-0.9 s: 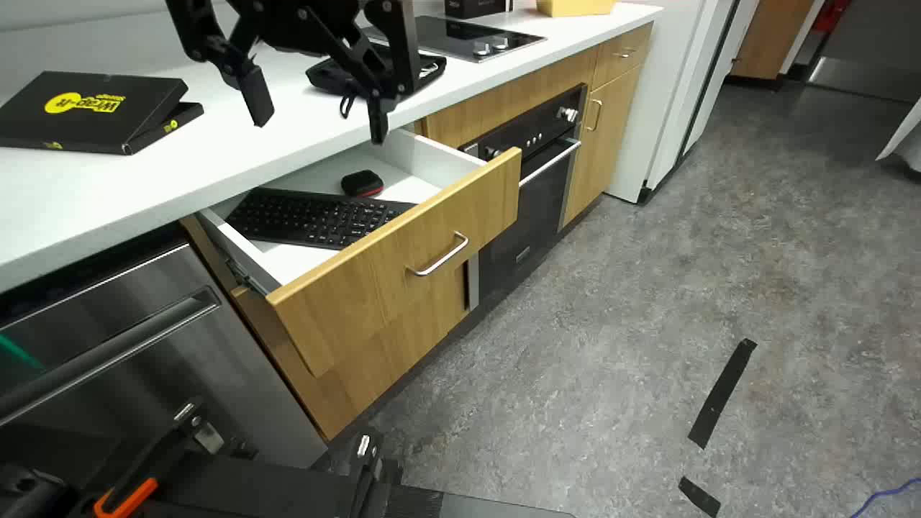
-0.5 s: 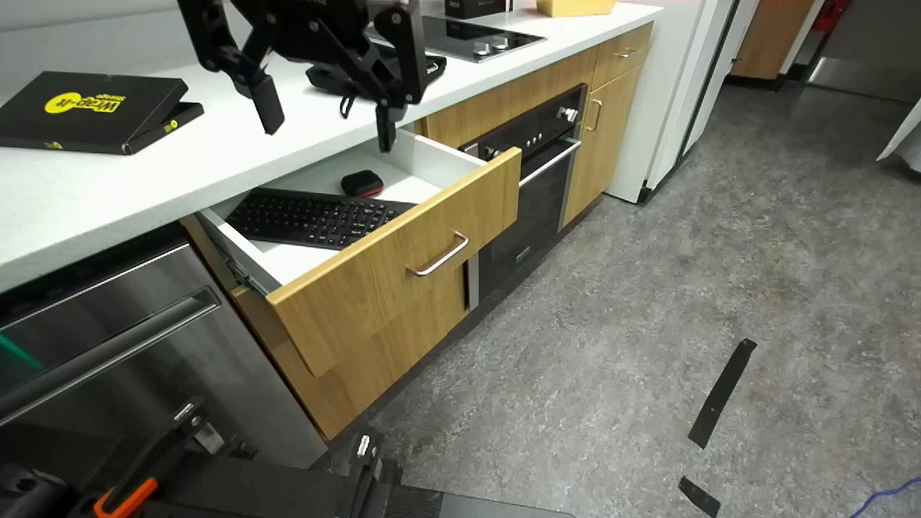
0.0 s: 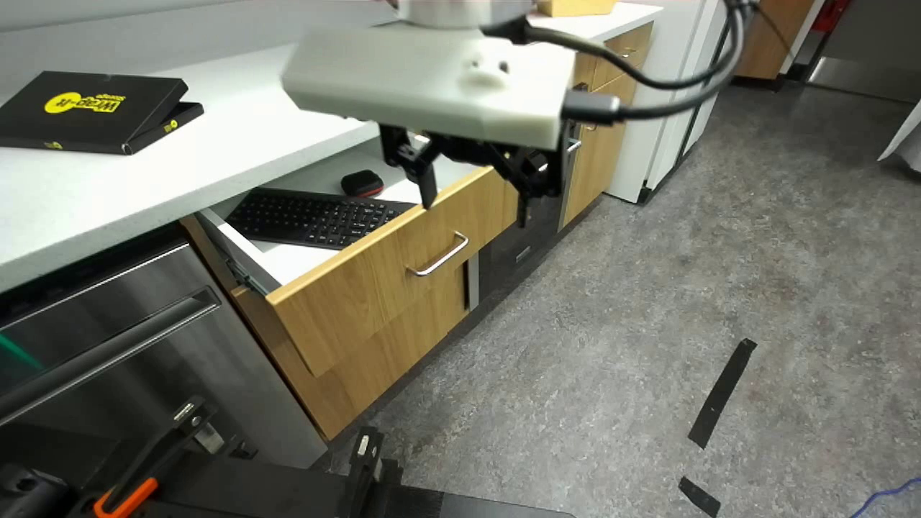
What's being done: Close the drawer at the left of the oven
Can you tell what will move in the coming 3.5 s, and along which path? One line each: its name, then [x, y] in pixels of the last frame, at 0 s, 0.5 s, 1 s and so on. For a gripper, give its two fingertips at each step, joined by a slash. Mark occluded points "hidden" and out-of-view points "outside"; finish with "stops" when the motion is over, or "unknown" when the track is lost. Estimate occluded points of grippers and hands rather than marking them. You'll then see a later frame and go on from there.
wooden drawer with metal handle: [374, 245] [374, 245] [374, 245] [373, 244] [365, 239] [339, 222] [320, 210] [314, 206]
black two-finger gripper: [427, 206]/[521, 224] [506, 238]/[591, 262] [510, 244]/[588, 268] [506, 252]/[564, 277] [469, 235]/[516, 258] [422, 208]/[467, 230] [387, 192]/[431, 214] [374, 189]/[417, 210]

